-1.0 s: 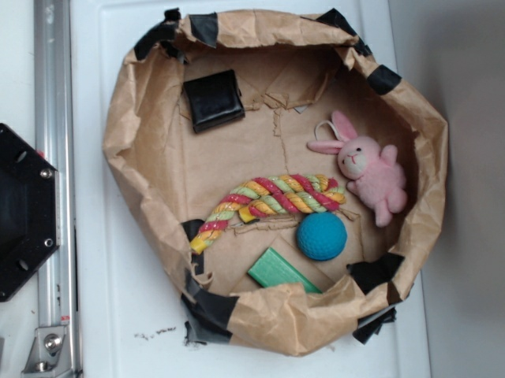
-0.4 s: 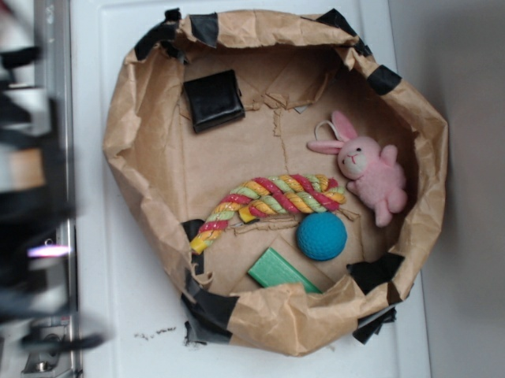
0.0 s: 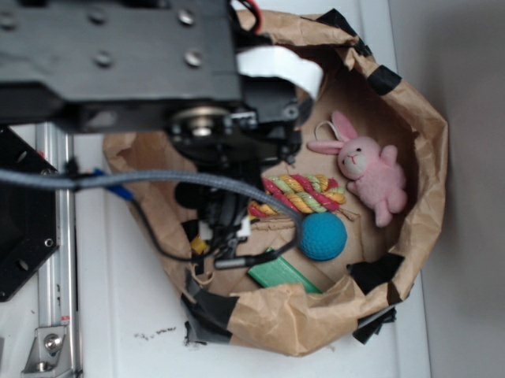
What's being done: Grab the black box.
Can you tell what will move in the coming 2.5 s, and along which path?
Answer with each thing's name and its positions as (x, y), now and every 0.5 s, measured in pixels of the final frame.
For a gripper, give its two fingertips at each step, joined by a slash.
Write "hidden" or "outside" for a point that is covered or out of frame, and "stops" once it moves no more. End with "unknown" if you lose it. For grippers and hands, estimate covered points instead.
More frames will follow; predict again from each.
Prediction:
black robot gripper: (227, 211)/(227, 102) (234, 193)/(227, 85) (241, 132)/(215, 51) (246, 137)/(223, 58) (245, 132)/(228, 66) (249, 135)/(235, 76)

